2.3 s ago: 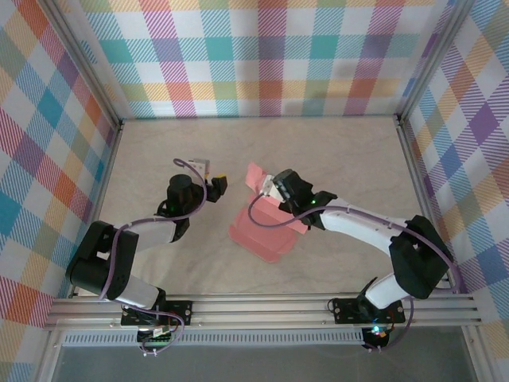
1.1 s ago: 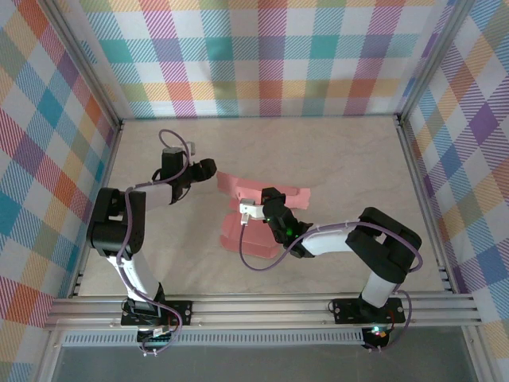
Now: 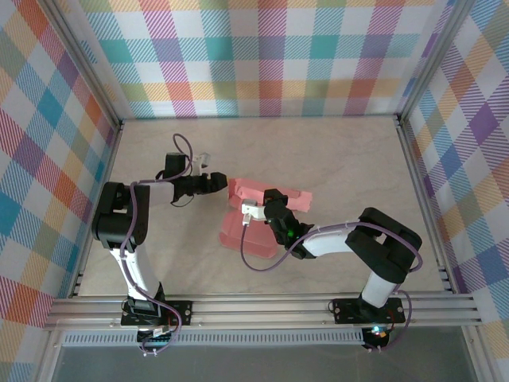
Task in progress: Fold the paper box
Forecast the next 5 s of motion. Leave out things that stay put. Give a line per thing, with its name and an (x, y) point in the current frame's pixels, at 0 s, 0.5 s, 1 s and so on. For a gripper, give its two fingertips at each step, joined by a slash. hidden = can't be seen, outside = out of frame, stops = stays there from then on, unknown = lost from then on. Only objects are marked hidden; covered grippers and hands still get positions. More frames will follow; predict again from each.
robot's left gripper: (221, 184)/(230, 182) (229, 195)/(238, 196) (230, 197)/(237, 199) (232, 197)/(240, 201) (236, 199)/(242, 201) (237, 197)/(243, 199) (240, 196)/(245, 198) (242, 193)/(245, 194) (242, 191)/(246, 192) (245, 188)/(247, 189) (248, 189)/(248, 189)
robot's right gripper: (268, 190)/(268, 190) (267, 191)/(267, 191) (267, 192)/(267, 192) (265, 192)/(265, 192) (264, 194)/(264, 194) (264, 195)/(264, 195) (266, 194)/(266, 194) (267, 193)/(267, 193) (267, 193)/(267, 193) (267, 194)/(267, 194) (263, 202)/(265, 192)

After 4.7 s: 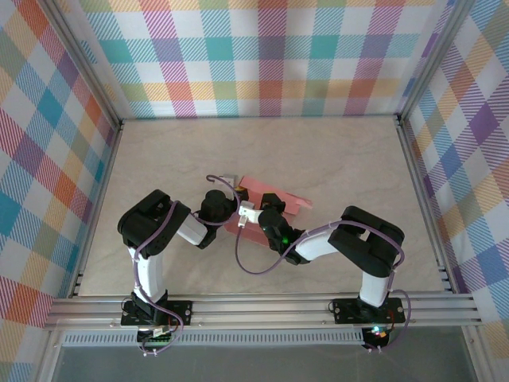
pink paper box: (265, 208) (268, 208) (270, 213) (273, 219) stops
robot's left gripper: (246, 189)/(247, 189) (250, 189)/(250, 189) (254, 189)/(254, 189) (256, 193)/(257, 193) (257, 197)/(257, 197) (257, 196)/(259, 197) (257, 197)/(259, 199) (256, 199)/(260, 202) (260, 198)/(261, 199) stops
robot's right gripper: (266, 194)/(266, 194) (261, 210)/(268, 191) (259, 201)/(278, 181) (274, 171)/(293, 172) (262, 183)/(277, 188) (259, 184)/(270, 189) (260, 186)/(269, 190) stops

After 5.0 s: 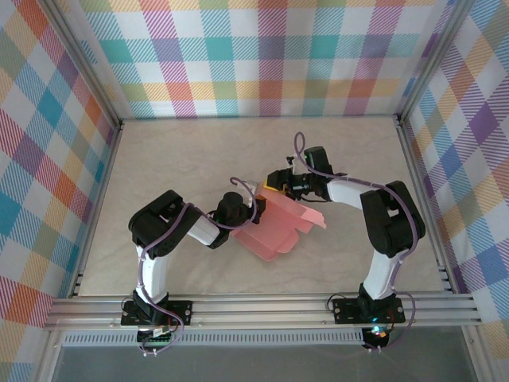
pink paper box: (275, 220) (272, 218) (275, 216) (268, 204) (264, 188) (268, 170) (268, 163) (270, 166) (272, 169) stops
robot's left gripper: (263, 197)/(264, 198) (261, 197)/(261, 198) (259, 197)/(260, 197) (249, 181)/(250, 181) (241, 184)/(242, 184) (244, 176)/(244, 175) (249, 172)/(249, 172) (254, 173)/(254, 172) stops
robot's right gripper: (263, 186)/(270, 192) (259, 186)/(266, 192) (269, 176)/(281, 187) (290, 174)/(306, 181) (314, 168)/(330, 176) (314, 167)/(328, 175) (306, 156)/(314, 167) (290, 151)/(296, 161) (288, 158)/(290, 161) (289, 161)/(290, 163) (289, 162)/(290, 164)

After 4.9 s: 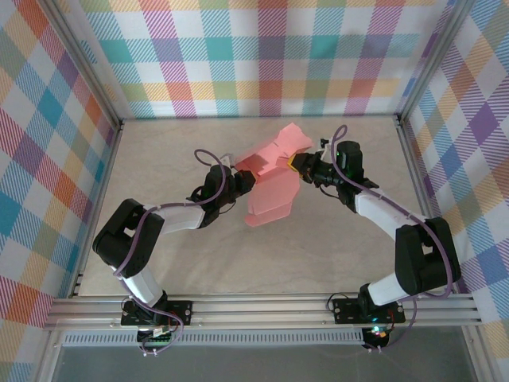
pink paper box: (273, 173) (271, 174) (265, 178) (261, 183) (259, 184) (259, 185) (259, 185) (262, 183) (268, 178) stops
robot's left gripper: (253, 176)/(253, 175) (250, 176)/(251, 175) (241, 176)/(242, 176) (237, 177)/(238, 177) (237, 178)/(237, 178) (237, 179)/(238, 178) (236, 178)/(237, 178) (239, 179)/(240, 178) (246, 178)/(247, 178) (255, 176)/(255, 176) (250, 178)/(251, 178)
robot's right gripper: (289, 161)/(290, 164) (292, 157)/(298, 166) (283, 132)/(296, 137) (259, 139)/(275, 142) (258, 149)/(269, 152) (256, 152)/(260, 153) (257, 152)/(259, 153) (262, 145)/(273, 151) (313, 128)/(324, 134) (312, 141)/(320, 145) (290, 154)/(298, 155)

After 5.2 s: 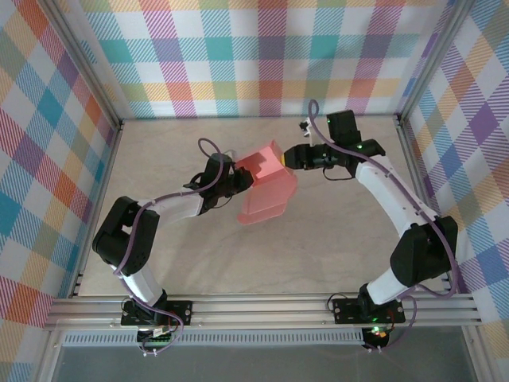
robot's right gripper: (283, 160)/(290, 159) (275, 168)/(284, 164) (279, 165)/(289, 160) (274, 167)/(282, 163) (278, 167)/(285, 163) (279, 166)/(283, 163) (281, 163)/(282, 162) (279, 164)/(283, 161) (282, 161)/(283, 160) (280, 164)/(285, 160) (282, 160)/(283, 159)

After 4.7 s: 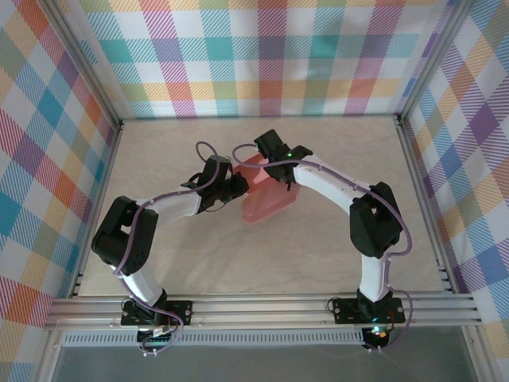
robot's right gripper: (282, 163)/(284, 161) (282, 159)/(283, 158) (283, 158)/(284, 156) (278, 160)/(289, 151) (268, 166)/(283, 155) (277, 161)/(286, 154) (283, 161)/(284, 160) (280, 161)/(285, 157) (271, 159)/(283, 149) (276, 152)/(280, 148) (278, 150)/(279, 149)

